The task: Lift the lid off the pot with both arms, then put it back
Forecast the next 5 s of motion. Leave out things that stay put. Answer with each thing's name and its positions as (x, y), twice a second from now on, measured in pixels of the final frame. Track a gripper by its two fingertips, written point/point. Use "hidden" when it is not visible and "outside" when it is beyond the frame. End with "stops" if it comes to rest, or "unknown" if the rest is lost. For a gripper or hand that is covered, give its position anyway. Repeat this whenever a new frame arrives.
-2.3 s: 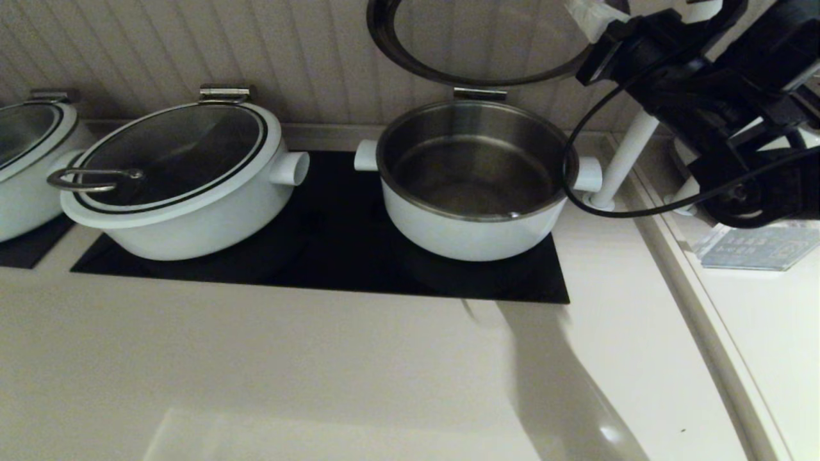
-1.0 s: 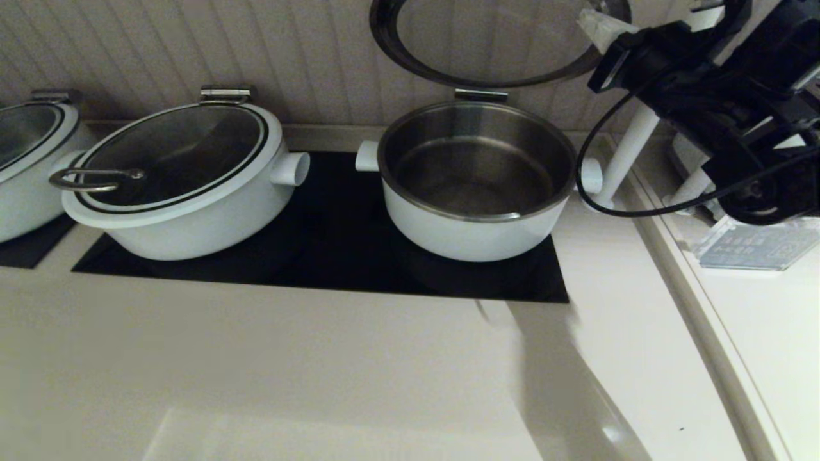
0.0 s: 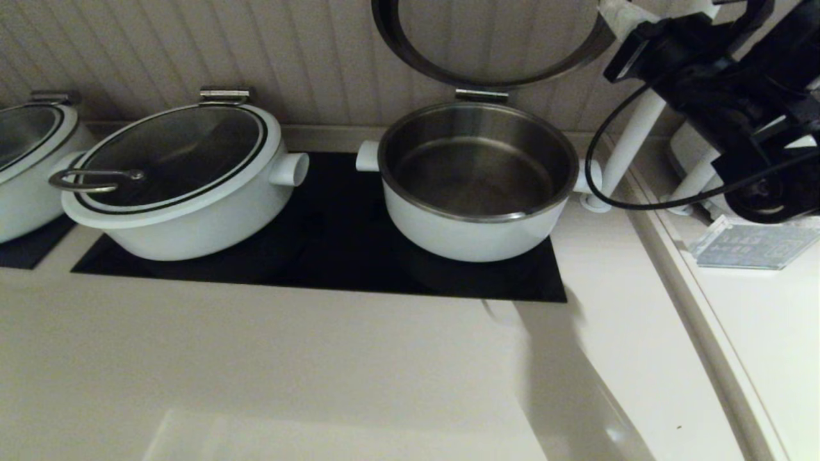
robot's right gripper: outside (595, 43)/(597, 42) (630, 11)/(633, 11) outside outside outside outside outside outside outside outside

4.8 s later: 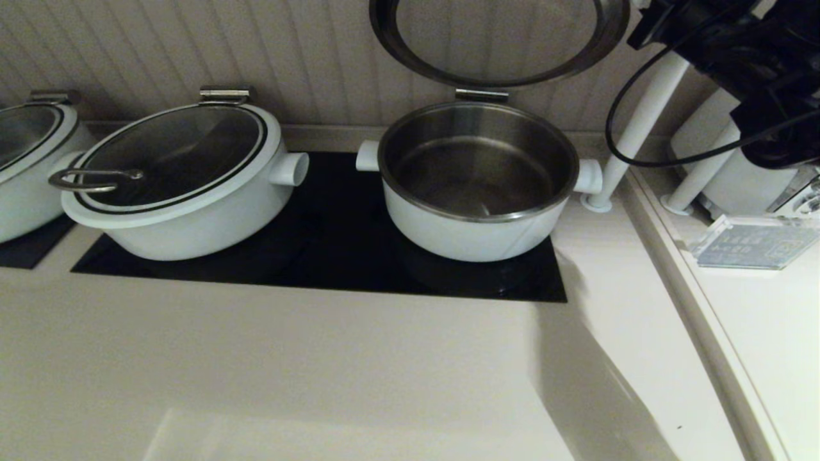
glass pot lid with white rim and metal handle: (500, 10) (497, 20) (496, 28) (495, 36) (494, 45) (491, 56) (488, 68) (487, 76) (486, 85) (485, 94) (483, 103)
robot's right gripper: outside outside outside outside (595, 4)/(597, 3) (581, 19)/(583, 17) (576, 34)/(578, 33) (574, 47)/(576, 46) (569, 65)/(571, 64) (554, 82)/(556, 81) (548, 97)/(550, 95)

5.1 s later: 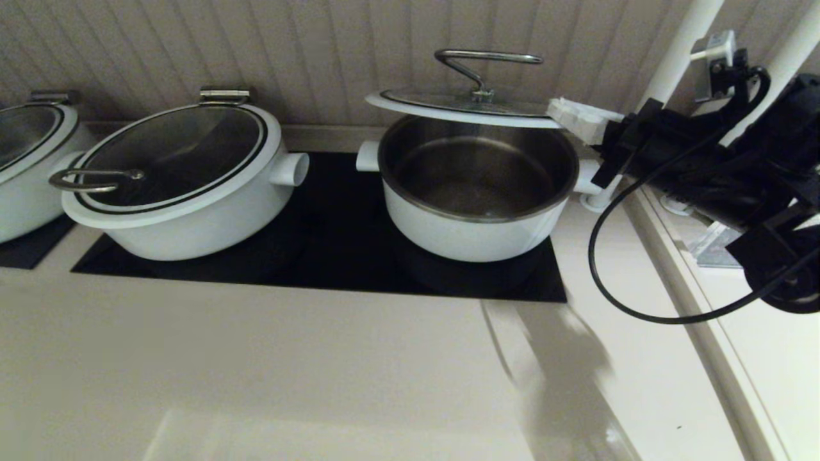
glass pot lid with white rim and metal handle: (483, 105) (483, 111) (483, 120) (481, 130) (480, 140) (478, 148) (478, 153) (477, 159) stops
robot's right gripper: (547, 100)/(549, 98) (547, 113)/(549, 111) (544, 131)/(545, 130) (533, 142)/(534, 141) (523, 156)/(524, 155) (515, 166)/(516, 165) (508, 177)/(509, 176) (502, 190)/(503, 188) (498, 199)/(499, 197) (497, 205)/(498, 203) (500, 207)/(501, 206)

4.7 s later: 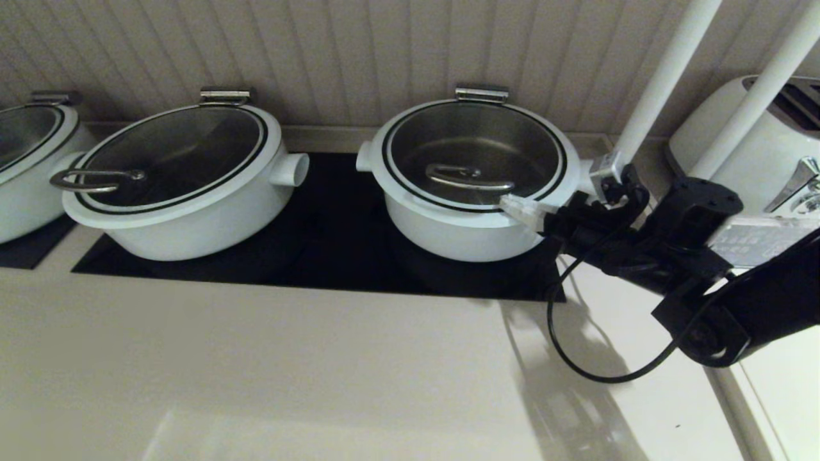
robot's right gripper: (497, 207)/(499, 205) (502, 207)/(503, 205) (511, 200)/(512, 199) (523, 190)/(525, 188) (557, 194)/(558, 193) (600, 203)/(602, 202) (679, 243)/(681, 241) (755, 308)/(758, 306) (819, 397)/outside outside outside

